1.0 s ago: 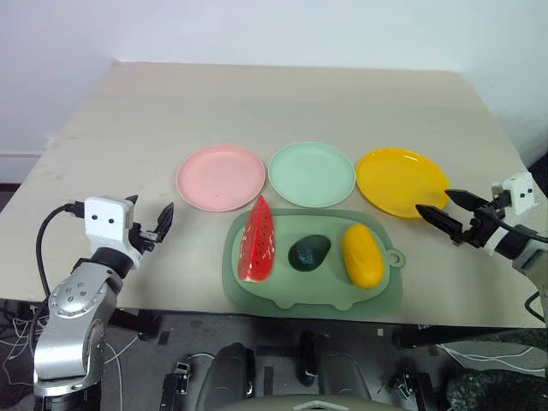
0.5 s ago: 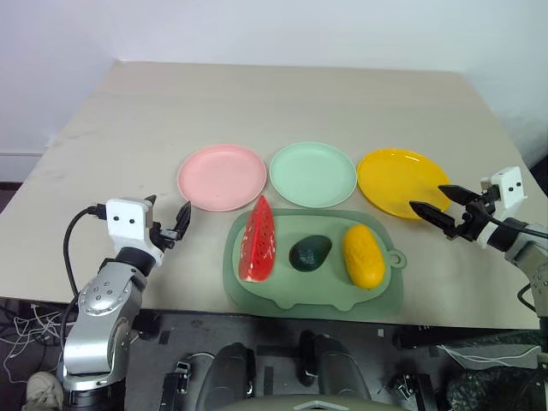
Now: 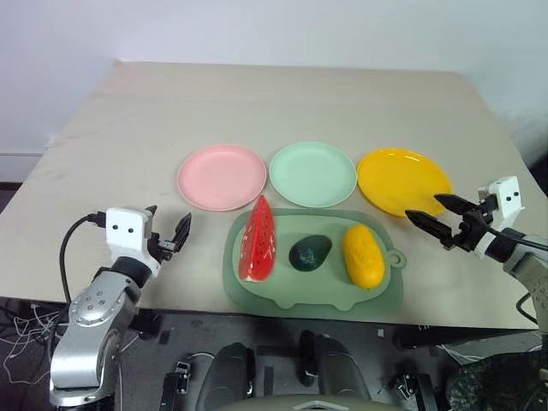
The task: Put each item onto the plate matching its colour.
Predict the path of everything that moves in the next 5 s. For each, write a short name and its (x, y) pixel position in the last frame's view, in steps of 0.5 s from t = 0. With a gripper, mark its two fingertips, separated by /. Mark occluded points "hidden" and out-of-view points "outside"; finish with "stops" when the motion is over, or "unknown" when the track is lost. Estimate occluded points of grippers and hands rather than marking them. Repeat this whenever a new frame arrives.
yellow mango: (363, 256) (363, 256) (363, 256) (380, 208) (403, 172) (406, 180) stops
dark green avocado: (310, 253) (310, 253) (310, 253) (310, 253) (310, 253) (310, 253) (310, 253) (310, 253) (309, 246) (307, 228) (306, 211)
left gripper: (157, 205)/(191, 212) (163, 189)/(193, 199) (180, 184)/(209, 194) (178, 182)/(208, 193) (177, 180)/(207, 191) stops
right gripper: (405, 211)/(434, 195) (352, 244)/(379, 221) (342, 248)/(375, 230) (360, 213)/(393, 194) (380, 184)/(411, 163) (363, 198)/(387, 162) (331, 243)/(345, 199) (309, 265)/(316, 221) (301, 265)/(304, 224) (301, 246)/(306, 211) (301, 227)/(308, 199)

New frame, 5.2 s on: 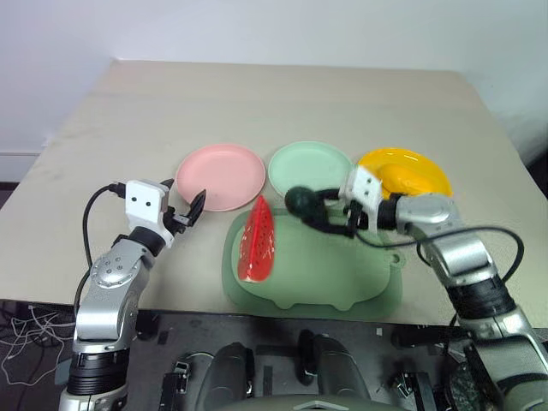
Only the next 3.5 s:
dark green avocado: (305, 204) (321, 164) (322, 173) (320, 177) stops
red watermelon slice: (257, 242) (257, 242) (257, 242) (257, 242) (258, 242) (259, 234) (234, 197) (220, 173)
left gripper: (174, 179)/(205, 189) (180, 177)/(213, 188) (217, 182)/(251, 196) (250, 205)/(287, 219) (241, 231)/(277, 239) (243, 224)/(277, 231) (217, 188)/(251, 189) (197, 164)/(239, 161)
right gripper: (301, 219)/(309, 193) (318, 177)/(331, 148) (326, 178)/(342, 144) (330, 176)/(352, 143) (332, 176)/(354, 140) (338, 204)/(354, 164) (322, 229)/(336, 191) (313, 243)/(325, 206)

